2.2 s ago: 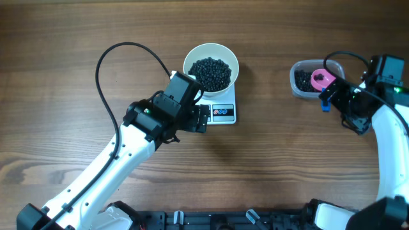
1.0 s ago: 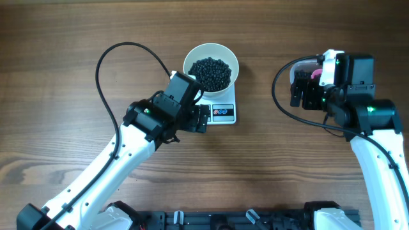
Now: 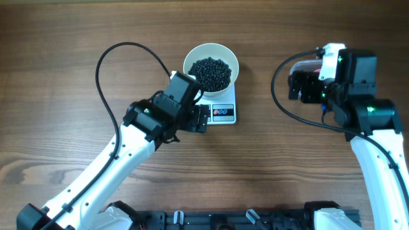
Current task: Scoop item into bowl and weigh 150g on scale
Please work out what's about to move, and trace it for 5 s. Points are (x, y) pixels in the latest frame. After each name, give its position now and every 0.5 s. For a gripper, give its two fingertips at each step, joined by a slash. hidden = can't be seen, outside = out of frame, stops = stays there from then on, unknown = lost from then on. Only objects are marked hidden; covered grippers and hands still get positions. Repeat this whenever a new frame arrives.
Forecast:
right gripper: (289, 95)/(341, 99) (291, 84)/(339, 86) (293, 89)/(334, 87) (293, 99)/(335, 95) (292, 109)/(336, 103) (294, 113)/(336, 108) (295, 116)/(336, 113) stops

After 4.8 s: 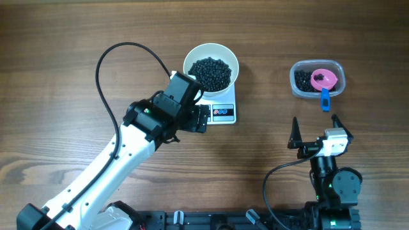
left gripper: (166, 101)/(206, 116) (166, 101)/(206, 116) (166, 101)/(206, 116) (166, 101)/(206, 116) (166, 101)/(206, 116) (166, 101)/(206, 116) (166, 101)/(206, 116) (166, 101)/(206, 116) (157, 97)/(199, 108) (130, 92)/(175, 94) (104, 105)/(150, 107)

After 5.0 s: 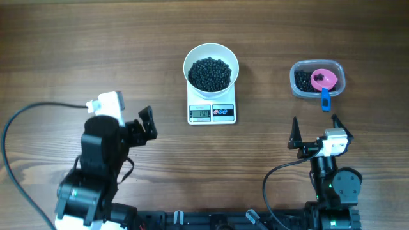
left gripper: (104, 105)/(150, 107) (96, 121)/(139, 114) (92, 130)/(130, 120) (97, 129)/(131, 122) (100, 126)/(134, 120) (103, 124)/(138, 120) (106, 121)/(141, 120) (104, 120)/(141, 120) stops

